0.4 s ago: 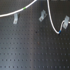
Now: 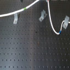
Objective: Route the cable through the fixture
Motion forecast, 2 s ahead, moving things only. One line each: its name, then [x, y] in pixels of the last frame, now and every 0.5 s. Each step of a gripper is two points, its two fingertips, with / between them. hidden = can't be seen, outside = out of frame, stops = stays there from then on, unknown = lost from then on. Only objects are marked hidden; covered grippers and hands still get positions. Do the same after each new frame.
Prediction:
white cable with colored tape marks: [39, 15] [39, 17] [38, 17] [37, 17] [37, 17]
robot gripper: [47, 2]/[49, 1] [45, 5]/[47, 4] [44, 6]/[45, 5] [42, 7]/[44, 5] [41, 7]/[42, 6]

